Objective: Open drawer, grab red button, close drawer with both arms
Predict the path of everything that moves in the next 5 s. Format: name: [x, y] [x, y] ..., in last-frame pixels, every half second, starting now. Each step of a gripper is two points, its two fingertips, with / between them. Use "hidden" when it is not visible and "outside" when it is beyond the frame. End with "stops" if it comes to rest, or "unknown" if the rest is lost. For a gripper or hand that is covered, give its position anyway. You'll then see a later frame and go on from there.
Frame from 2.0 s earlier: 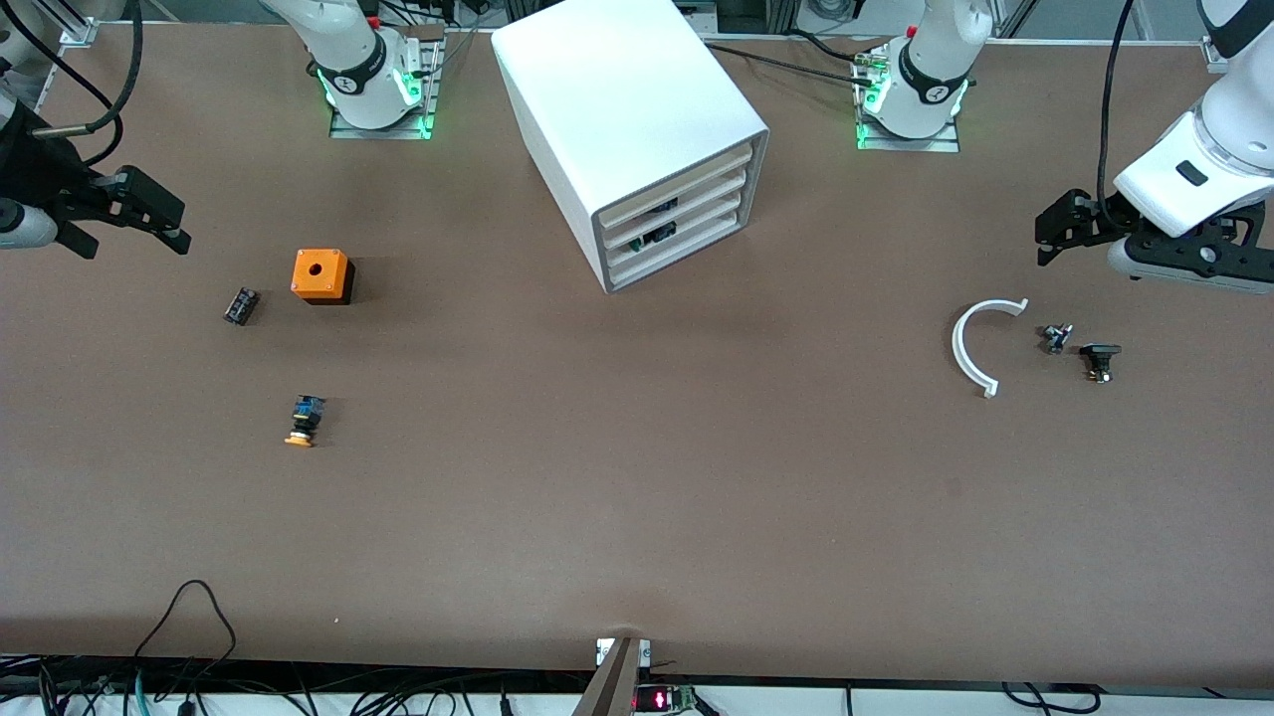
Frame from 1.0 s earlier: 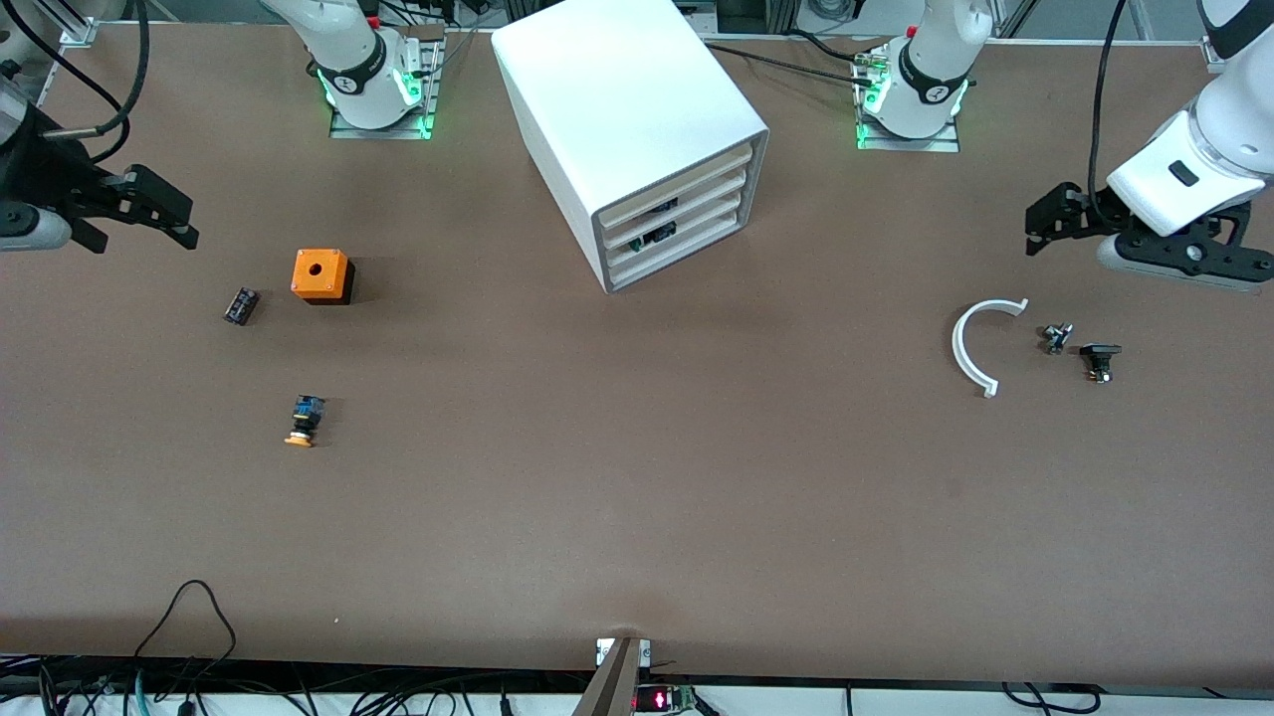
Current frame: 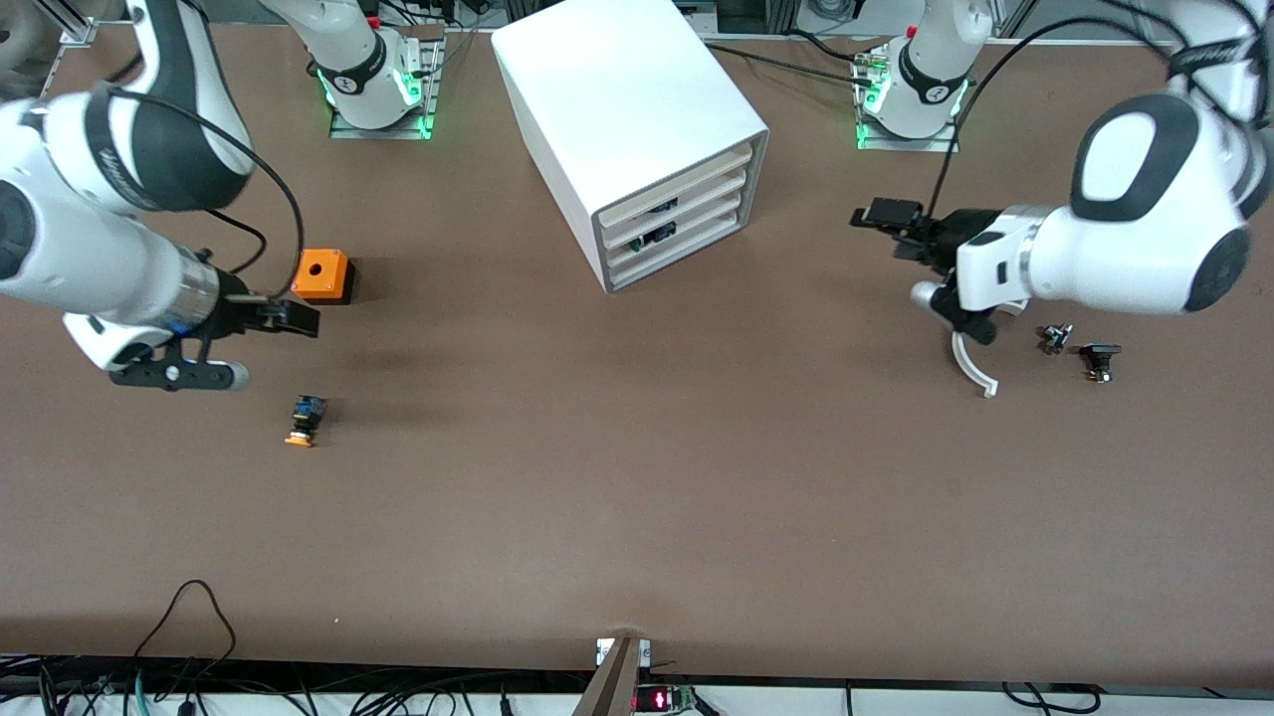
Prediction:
white drawer: [645, 147] [645, 147] [645, 147] [645, 147] [645, 147] [651, 160] [677, 208] [700, 242] [712, 258] stops
red push button: [657, 205] [657, 205] [657, 205] [657, 205] [657, 205] [665, 218] [695, 267] [722, 303] [735, 320] stops
robot's left gripper: [851, 220]/[891, 250] [752, 239]/[776, 270] [722, 211]/[731, 234] [700, 197]/[704, 217] [698, 198]/[699, 203] [708, 212]/[709, 217] [745, 263]/[746, 268] [773, 302]/[775, 307] [793, 307]/[801, 333] [851, 298]/[877, 335] [920, 312]/[976, 343]
robot's right gripper: [248, 328]/[314, 332] [314, 351]/[375, 364] [370, 352]/[426, 374] [426, 348]/[477, 381] [472, 356]/[519, 395] [518, 358]/[558, 404] [572, 353]/[607, 401] [638, 325]/[668, 375] [694, 300]/[725, 345] [726, 288]/[755, 330] [726, 294]/[754, 335]

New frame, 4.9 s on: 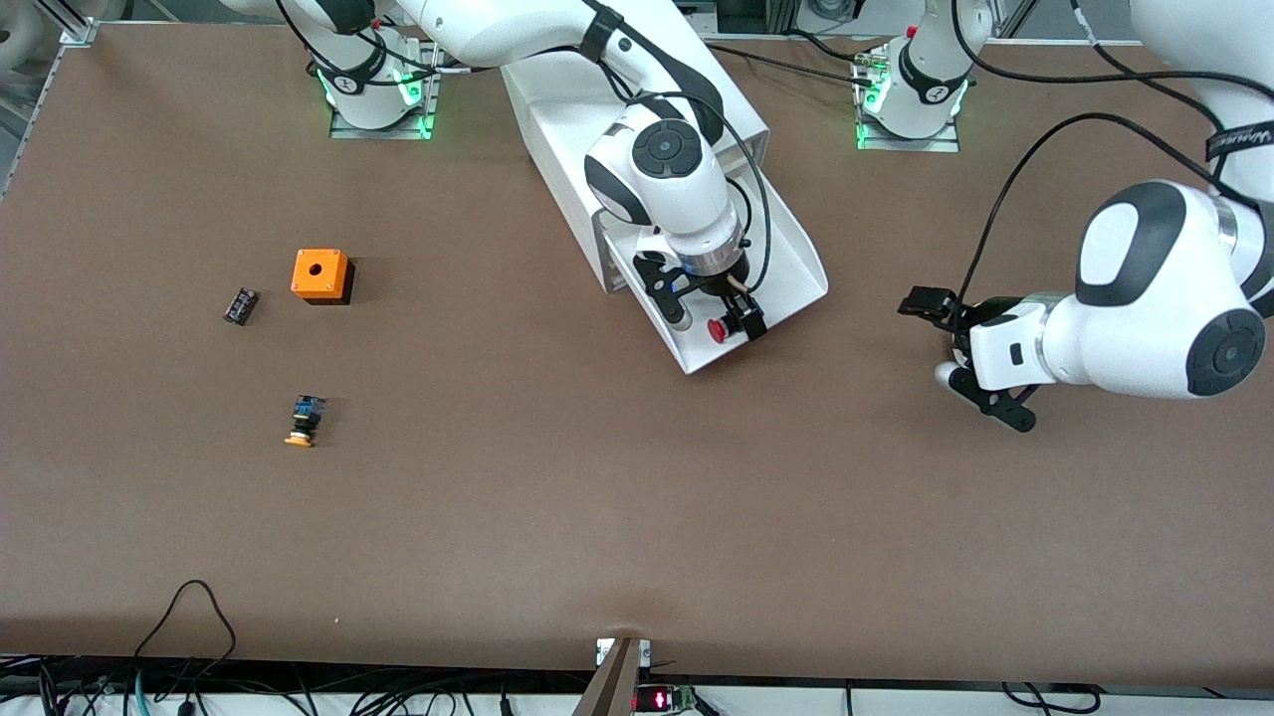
white drawer: [713, 261] [713, 261] [713, 261] [713, 261] [713, 261] [713, 261] [711, 258] [700, 240] [683, 212] [666, 185] [651, 160]
red push button: [736, 322] [736, 322] [734, 319] [671, 342] [596, 372] [482, 419] [409, 445] [378, 453] [376, 449] stops
robot's left gripper: [902, 307]/[949, 339] [988, 332]/[1063, 362] [990, 342]/[1070, 355] [932, 350]/[1004, 343] [846, 397]/[904, 378] [777, 380]/[826, 359] [744, 352]/[792, 328] [729, 330]/[779, 309] [706, 301]/[756, 282] [687, 270]/[737, 253] [672, 249]/[723, 232]
robot's right gripper: [726, 293]/[754, 335] [735, 303]/[753, 330] [740, 302]/[753, 321] [705, 317]/[720, 338] [595, 351]/[616, 369] [479, 398]/[503, 409] [403, 431]/[426, 437] [366, 441]/[388, 445] [363, 434]/[383, 436] [337, 439]/[384, 443] [292, 448]/[350, 448]

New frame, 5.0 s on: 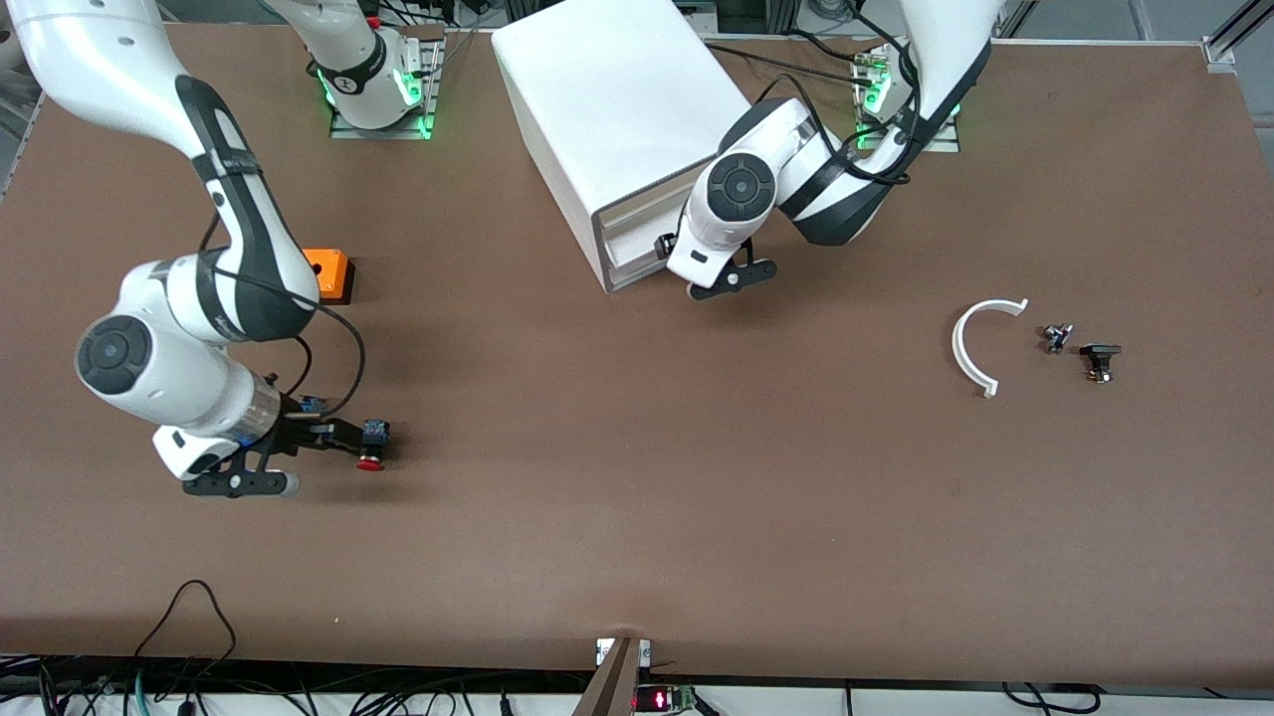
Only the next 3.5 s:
robot's left gripper: [673, 250]/[724, 234] [666, 238]/[717, 222] [664, 235]/[715, 219] [694, 256]/[748, 242] [794, 301]/[858, 302] [905, 323]/[978, 340] [1036, 299]/[1120, 313] [1055, 280]/[1138, 291]
robot's right gripper: [296, 450]/[354, 449] [237, 411]/[303, 418] [200, 355]/[272, 364] [170, 304]/[248, 314] [141, 278]/[222, 290] [133, 269]/[213, 282] stops

